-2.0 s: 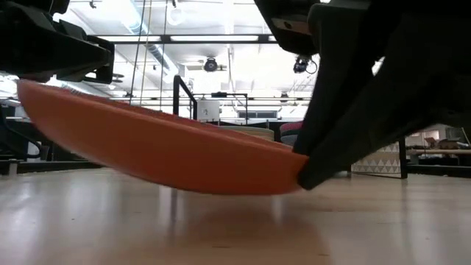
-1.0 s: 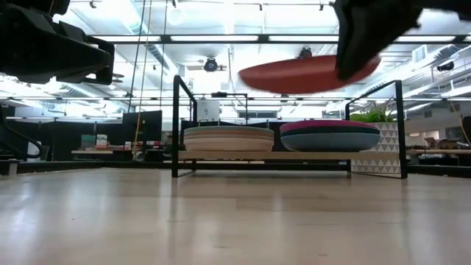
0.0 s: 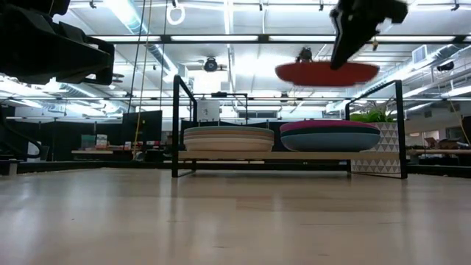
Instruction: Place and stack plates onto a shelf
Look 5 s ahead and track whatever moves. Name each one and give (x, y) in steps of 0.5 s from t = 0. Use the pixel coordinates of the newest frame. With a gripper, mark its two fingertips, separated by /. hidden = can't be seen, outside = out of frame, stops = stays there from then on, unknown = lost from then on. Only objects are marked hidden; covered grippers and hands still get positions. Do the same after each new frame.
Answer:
red plate: (327, 74) (325, 108) (325, 120) (325, 122) (326, 125) stops
robot's left gripper: (107, 61)/(104, 61) (107, 62)/(104, 62) (106, 62)/(104, 62) (106, 63)/(104, 62) (106, 64)/(103, 64) (106, 67)/(103, 66) (106, 68)/(103, 67) (105, 70)/(102, 69) (115, 49)/(113, 48) (116, 30)/(114, 29) (116, 31)/(114, 30)
robot's right gripper: (334, 64)/(334, 64) (327, 105)/(327, 105) (323, 114)/(323, 114) (309, 93)/(308, 94) (290, 112)/(290, 111) (290, 106)/(290, 106) (299, 63)/(299, 65) (339, 32)/(338, 35) outside/(375, 0) outside outside

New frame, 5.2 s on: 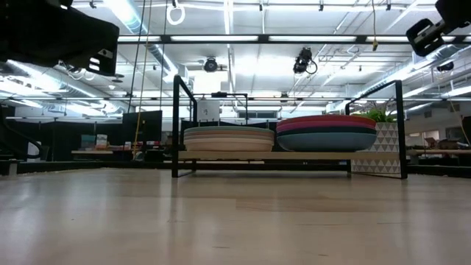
robot's left gripper: (116, 34)/(114, 32) (116, 31)/(113, 29) (115, 36)/(113, 35) outside outside (86, 36)/(85, 35) (114, 70)/(113, 70) (115, 68)/(115, 68) (115, 64)/(114, 64) stops
robot's right gripper: outside (459, 2)/(449, 8) (465, 9)/(455, 15) stops

